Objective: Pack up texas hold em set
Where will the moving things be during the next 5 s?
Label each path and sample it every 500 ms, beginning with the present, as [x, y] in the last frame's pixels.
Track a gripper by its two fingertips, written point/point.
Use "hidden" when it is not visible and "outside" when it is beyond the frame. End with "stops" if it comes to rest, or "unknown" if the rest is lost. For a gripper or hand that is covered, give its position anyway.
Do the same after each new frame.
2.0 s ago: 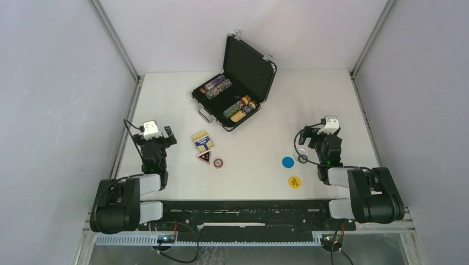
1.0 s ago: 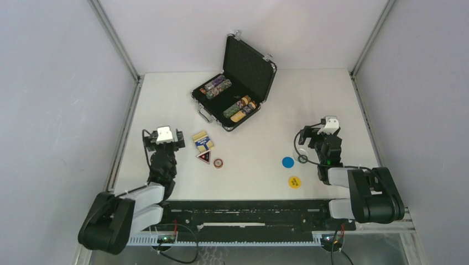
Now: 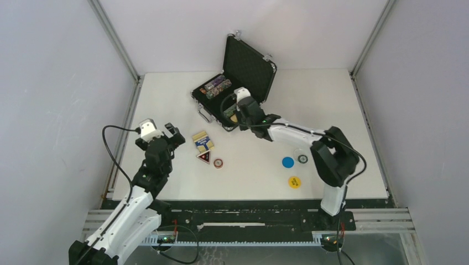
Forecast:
robot's left gripper: [156, 138]/[176, 128] [157, 139]/[176, 129] [159, 140]/[178, 131] [160, 141]/[180, 132] [162, 141]/[181, 133] stops
robot's right gripper: [240, 120]/[240, 120] [226, 119]/[226, 119] [228, 123]/[228, 123] [227, 122]/[227, 122] [233, 125]/[233, 125] [237, 126]/[237, 126] [248, 139]/[248, 139] [233, 118]/[233, 118] [233, 126]/[233, 126] [238, 121]/[238, 121] [238, 122]/[238, 122]

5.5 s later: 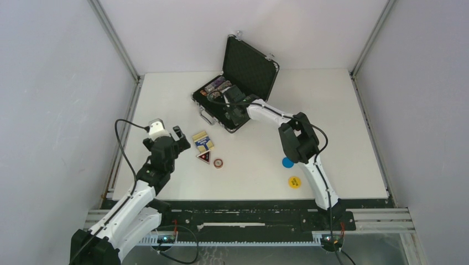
black poker case: [238, 84] [242, 88] [246, 91] [251, 95] [257, 95] [259, 94] [259, 93] [259, 93] [259, 93] [259, 94] [258, 97]
robot's right gripper: [238, 123]/[238, 123] [247, 129]/[247, 129] [259, 133]/[259, 133] [267, 134]/[267, 134] [280, 129]/[280, 129] [288, 121]/[288, 121] [289, 124]/[289, 124] [266, 121]/[270, 121] [252, 125]/[252, 125] [252, 130]/[252, 130] [250, 135]/[250, 135]

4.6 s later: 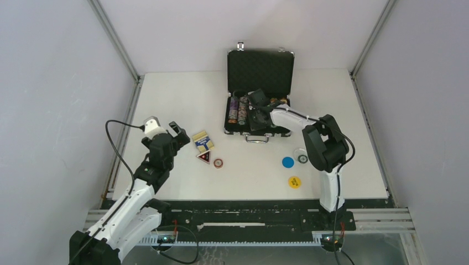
robot's left gripper: [165, 140]/[182, 130] [164, 140]/[182, 130] [166, 142]/[183, 130] [185, 141]/[203, 134] [189, 134]/[208, 128] stops
robot's right gripper: [253, 130]/[253, 130] [249, 135]/[249, 135] [259, 132]/[259, 132] [293, 145]/[308, 149] [295, 153]/[310, 159] [296, 155]/[310, 161] [298, 156]/[311, 161] [298, 154]/[309, 159] stops

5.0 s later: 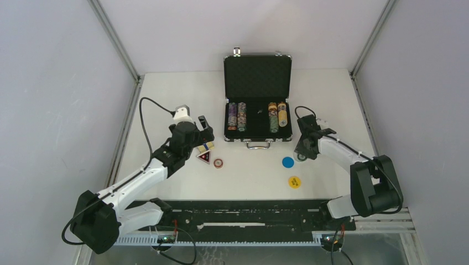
green poker chip: [302, 157] [301, 157] [301, 157] [301, 157] [302, 157] [301, 156] [295, 155] [285, 155] hidden hidden hidden
robot's left gripper: [192, 134]/[211, 128] [192, 134]/[211, 128] [192, 134]/[212, 129] [193, 134]/[212, 129] [193, 134]/[212, 129] [193, 134]/[212, 129] [194, 135]/[213, 130] [201, 138]/[220, 136] [219, 139]/[235, 138] [232, 151]/[245, 148] [241, 153]/[251, 147]
robot's right gripper: [300, 153]/[308, 156] [297, 152]/[308, 156] [297, 152]/[310, 157] [298, 154]/[309, 158] [299, 154]/[307, 157] [299, 153]/[307, 157] [294, 152]/[302, 155] [281, 154]/[290, 155] [272, 156]/[280, 155] [264, 158]/[272, 156] [256, 159]/[264, 156]

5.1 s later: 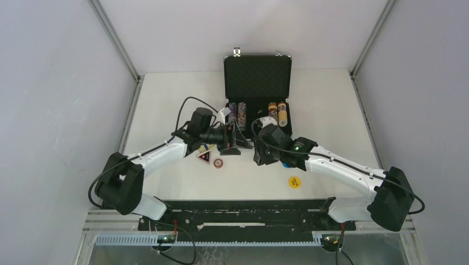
robot's left gripper: [241, 153]/[252, 147] [245, 152]/[254, 146] [246, 155]/[254, 148] [248, 158]/[256, 153] [251, 163]/[257, 159] [252, 165]/[258, 161] [254, 166]/[257, 163] [257, 167]/[257, 167] [259, 165]/[259, 165] [258, 159]/[258, 159] [257, 161]/[257, 161]
robot's right gripper: [255, 159]/[264, 156] [253, 162]/[261, 159] [253, 162]/[261, 158] [253, 164]/[261, 159] [254, 165]/[261, 160] [252, 165]/[259, 160] [250, 166]/[258, 161] [251, 168]/[258, 164] [250, 165]/[264, 155] [252, 160]/[257, 151] [254, 156]/[257, 151]

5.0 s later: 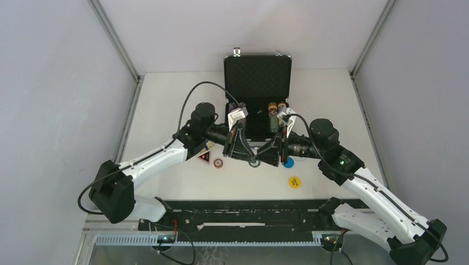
green poker chip: [254, 163] [254, 163] [253, 162] [252, 161] [257, 145] [265, 135] [271, 132] stops
robot's left gripper: [257, 161]/[257, 161] [256, 160]/[256, 160] [255, 161]/[255, 161] [255, 159]/[254, 160] [244, 137]/[247, 143] [243, 141]/[248, 144] [245, 143]/[249, 144] [247, 142]/[249, 144] [249, 140]/[247, 140] stops
robot's right gripper: [254, 156]/[257, 151] [255, 157]/[256, 154] [254, 159]/[255, 156] [254, 157]/[254, 157] [260, 144]/[260, 144] [269, 130]/[269, 130] [272, 133]/[272, 133] [273, 130]/[273, 130] stops

